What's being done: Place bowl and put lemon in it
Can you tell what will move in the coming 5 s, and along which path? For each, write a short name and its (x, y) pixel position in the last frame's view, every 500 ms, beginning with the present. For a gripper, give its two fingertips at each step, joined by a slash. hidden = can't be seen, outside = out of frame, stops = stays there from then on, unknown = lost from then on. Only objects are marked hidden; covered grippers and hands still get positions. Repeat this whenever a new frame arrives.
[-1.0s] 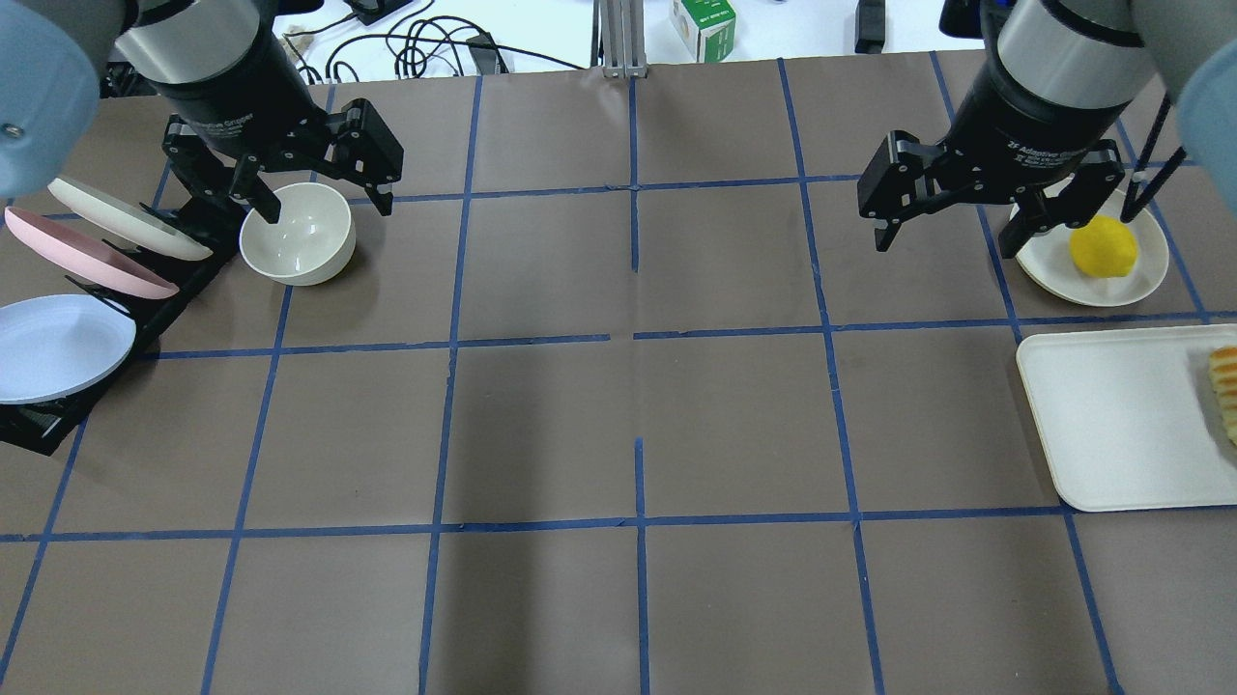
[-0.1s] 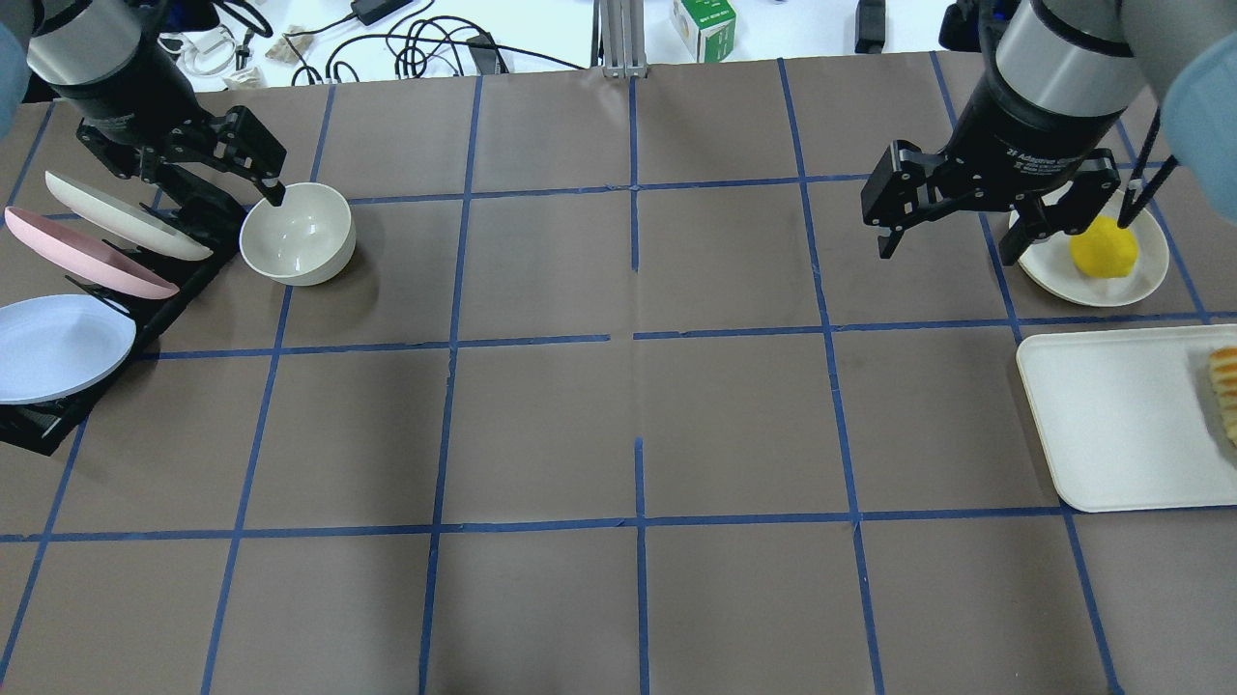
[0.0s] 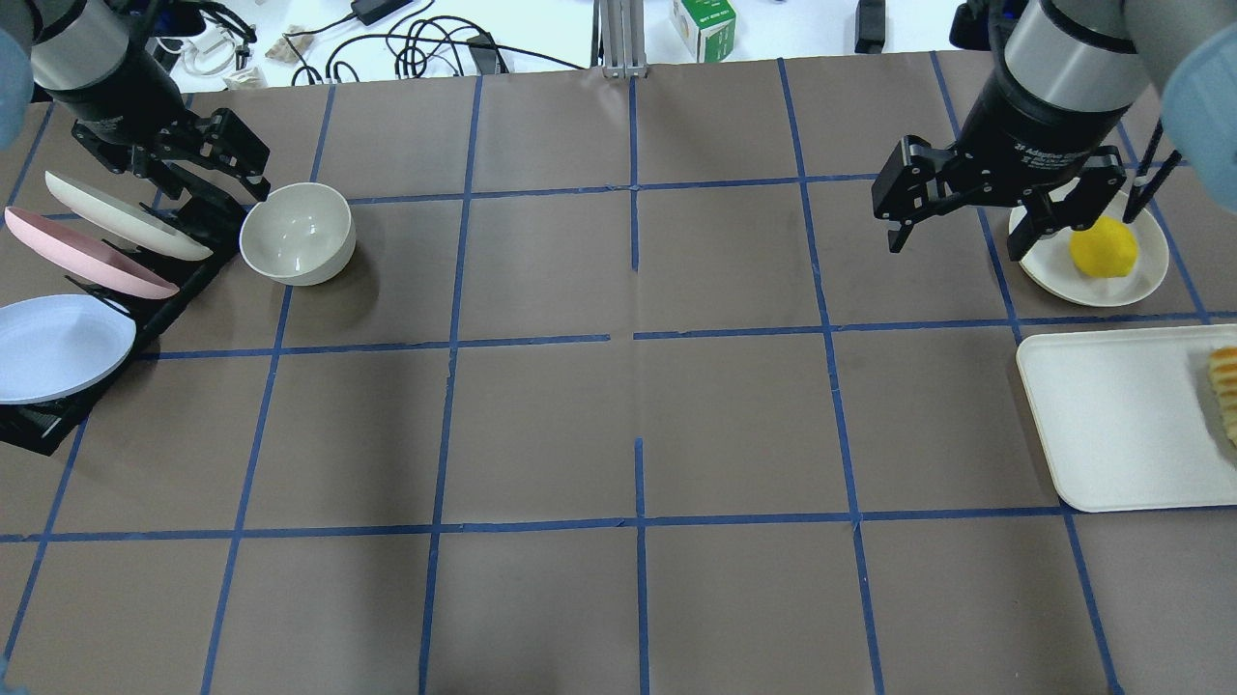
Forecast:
white bowl: (298, 234) (298, 234) (299, 235) (303, 238) (307, 242) (324, 236) (350, 223) (416, 220) (544, 240) (601, 268) (625, 284)
yellow lemon: (1104, 247) (1104, 247) (1104, 247) (1104, 247) (1104, 247) (1105, 249) (1106, 251) (1118, 251) (1129, 239) (1069, 211) (966, 201)
robot's left gripper: (185, 194)/(265, 195) (188, 212)/(256, 211) (216, 236)/(278, 234) (237, 259)/(295, 256) (257, 263)/(285, 262) (267, 254)/(267, 254) (285, 226)/(285, 226) (360, 225)/(360, 225) (508, 258)/(508, 258) (564, 285)/(564, 285) (569, 295)/(574, 295)
robot's right gripper: (899, 246)/(1008, 253) (1026, 209)/(1126, 217) (1084, 208)/(1168, 206) (1097, 211)/(1173, 203) (1083, 225)/(1152, 211) (1074, 238)/(1139, 224) (1067, 249)/(1128, 237) (1094, 258)/(1136, 251) (1113, 240)/(1159, 233) (1056, 206)/(1108, 202) (931, 200)/(986, 200)

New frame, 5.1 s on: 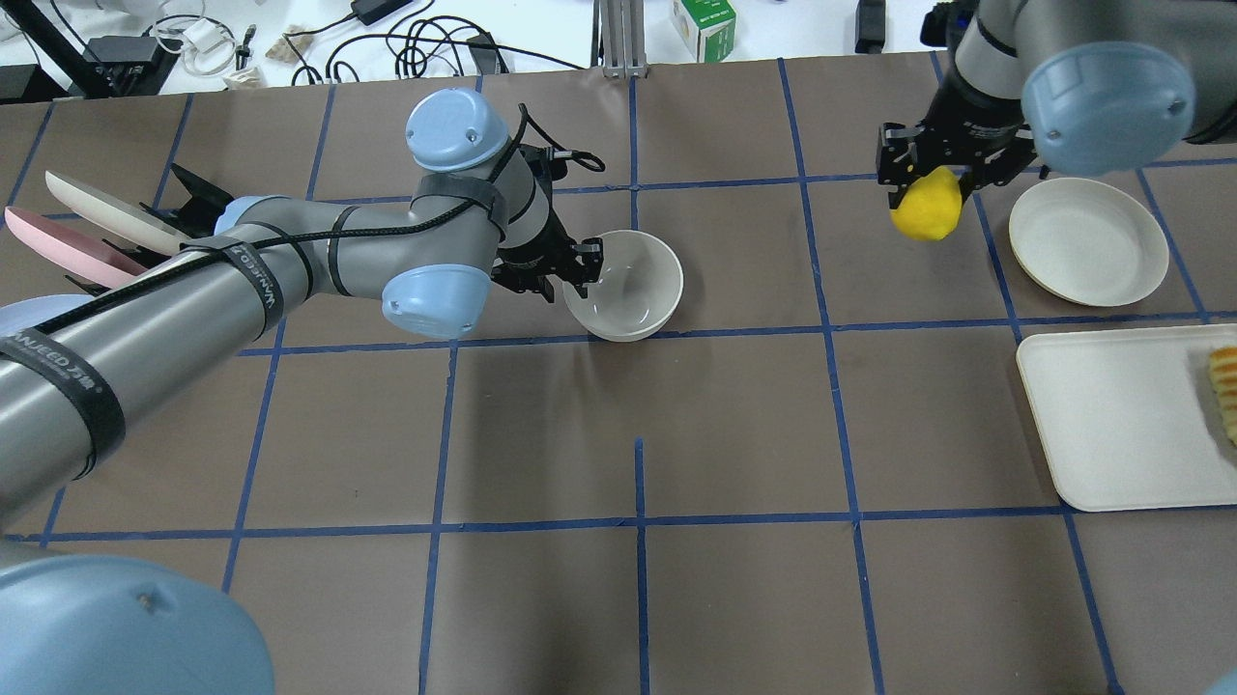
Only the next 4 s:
yellow lemon: (928, 203) (820, 220) (713, 238) (639, 265) (634, 277) (629, 288) stops
robot's left gripper: (557, 293)/(579, 290) (448, 232)/(521, 224) (296, 210)/(385, 206) (297, 203)/(392, 202) (311, 209)/(406, 209) stops
robot's right gripper: (895, 205)/(950, 206) (791, 218)/(844, 224) (682, 232)/(731, 237) (615, 267)/(661, 270) (609, 279)/(653, 282) (610, 288)/(652, 290) (602, 274)/(668, 277) (656, 222)/(733, 227) (832, 192)/(929, 201)

